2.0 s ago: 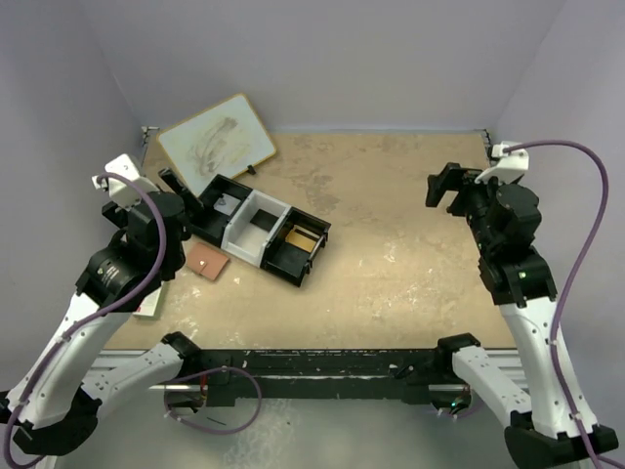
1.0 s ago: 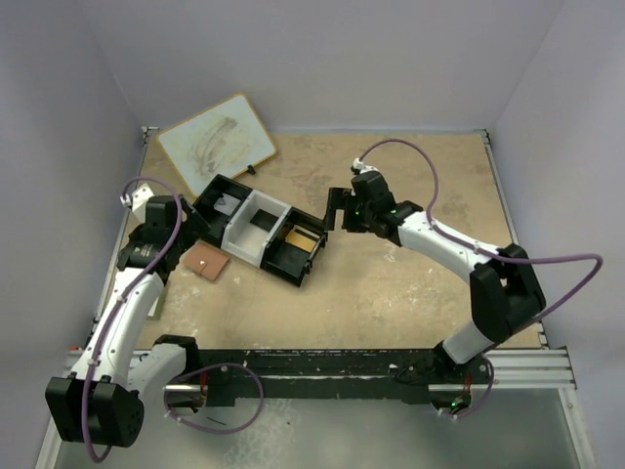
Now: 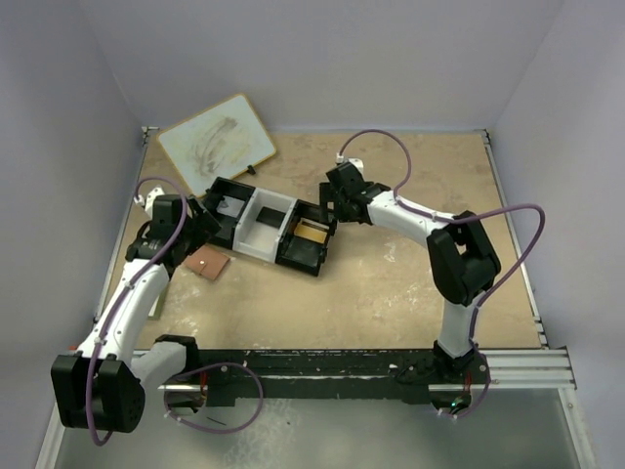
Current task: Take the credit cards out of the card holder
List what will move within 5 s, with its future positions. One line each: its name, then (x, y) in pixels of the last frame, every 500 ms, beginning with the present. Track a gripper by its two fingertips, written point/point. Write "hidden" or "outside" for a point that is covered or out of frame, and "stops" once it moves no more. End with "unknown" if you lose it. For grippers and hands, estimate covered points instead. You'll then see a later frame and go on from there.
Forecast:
black and white three-compartment tray: (267, 226) (309, 225) (324, 223) stops
brown leather card holder: (206, 261) (206, 261) (206, 261) (212, 266) (237, 283) (277, 296) (304, 291) stops
robot's left gripper: (191, 248)/(217, 225) (195, 254)/(222, 232) (185, 258)/(209, 235) (188, 264)/(209, 247) (222, 280)/(243, 269) (266, 284)/(291, 272) (283, 279)/(313, 273) (286, 258)/(316, 256) (287, 254)/(317, 253) (282, 280)/(307, 278) (290, 288)/(308, 287)
robot's right gripper: (329, 216)/(359, 215) (372, 205)/(402, 207) (382, 193)/(413, 196) (390, 178)/(423, 182) (381, 221)/(410, 228) (364, 256)/(385, 264) (365, 260)/(388, 269) (366, 262)/(389, 271) (364, 265)/(385, 273) (352, 275)/(367, 281) (346, 276)/(358, 281)

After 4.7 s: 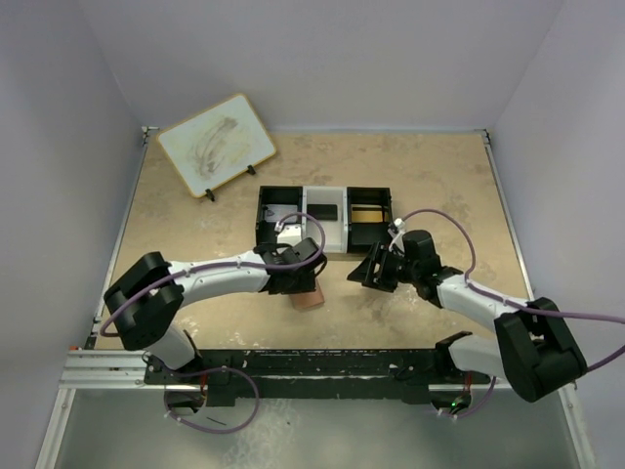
brown leather card holder: (304, 289) (305, 287) (316, 293) (325, 299) (325, 304) stops
robot's left gripper: (284, 287)/(307, 286) (291, 286)/(302, 286) (302, 288)/(307, 289) (317, 298)/(321, 299) (317, 302)/(320, 302) (318, 302)/(321, 301) (301, 301)/(312, 299) (291, 302)/(311, 301) (281, 302)/(304, 300) (297, 308)/(304, 307) (298, 303)/(300, 303)
robot's right gripper: (348, 277)/(361, 282) (345, 273)/(356, 278) (337, 274)/(348, 277) (330, 282)/(344, 285) (328, 290)/(340, 290) (325, 294)/(336, 294) (329, 299)/(343, 299) (324, 296)/(338, 295) (320, 293)/(333, 293) (321, 293)/(334, 293) (326, 292)/(339, 291)

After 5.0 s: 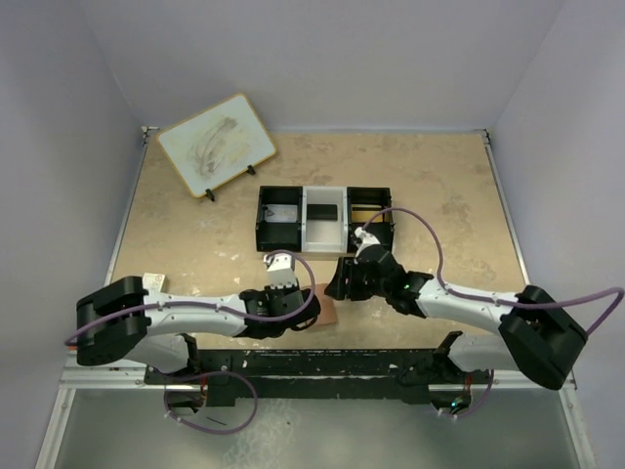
brown leather card holder: (321, 306) (334, 303) (341, 302) (324, 306) stops
robot's left gripper: (299, 302)/(301, 302) (325, 295)/(327, 296) (321, 293)/(322, 293) (280, 311)/(281, 311) (281, 310)/(282, 310) (284, 308)/(286, 308) (287, 306)/(289, 305) (280, 306)/(288, 305) (289, 298)/(303, 297) (306, 302)/(317, 302) (299, 310)/(309, 311)
robot's right gripper: (326, 291)/(340, 290) (347, 276)/(362, 278) (353, 275)/(366, 277) (334, 294)/(344, 294) (328, 299)/(338, 299) (317, 296)/(325, 295) (304, 299)/(311, 298) (296, 301)/(306, 301) (310, 284)/(311, 284) (326, 283)/(339, 283) (335, 303)/(348, 304)

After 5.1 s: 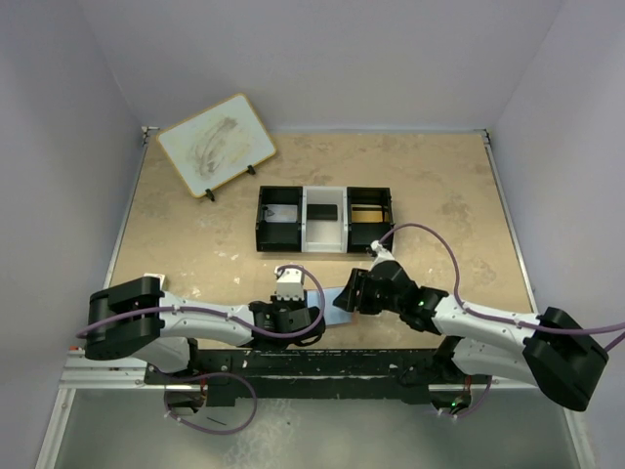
robot's left gripper: (298, 312)/(306, 312) (299, 312)/(305, 312) (300, 312)/(305, 312) (294, 311)/(299, 311) (288, 305)/(294, 304) (285, 309)/(303, 308) (290, 312)/(302, 312) stops
robot's right gripper: (334, 302)/(347, 303) (331, 302)/(343, 304) (321, 304)/(330, 304) (305, 298)/(315, 299) (301, 299)/(307, 299) (325, 288)/(341, 289) (334, 301)/(346, 302) (329, 301)/(340, 302) (331, 302)/(338, 302) (326, 296)/(330, 296) (329, 298)/(340, 298)

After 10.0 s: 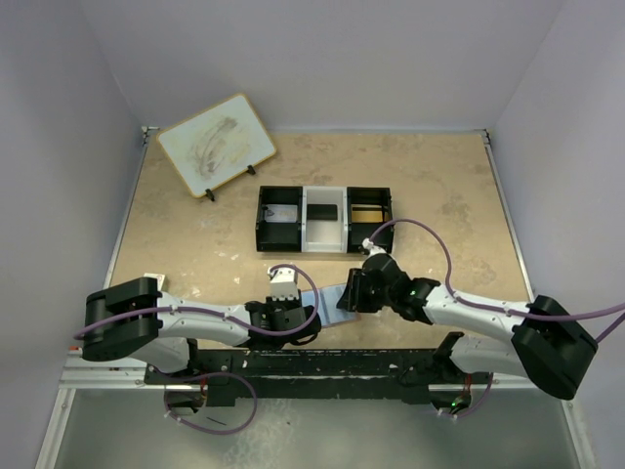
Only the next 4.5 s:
robot's left gripper: (297, 313)/(302, 312) (296, 312)/(301, 312) (296, 312)/(302, 312) (296, 312)/(302, 312) (297, 312)/(303, 312) (292, 310)/(299, 309) (283, 302)/(300, 300) (286, 304)/(309, 301) (290, 305)/(307, 303) (288, 306)/(304, 304)
robot's right gripper: (338, 305)/(347, 305) (332, 305)/(340, 305) (331, 301)/(341, 301) (336, 306)/(345, 306) (325, 304)/(332, 304) (304, 303)/(312, 304) (307, 288)/(320, 286) (339, 311)/(350, 319) (337, 313)/(348, 320) (331, 306)/(340, 313)

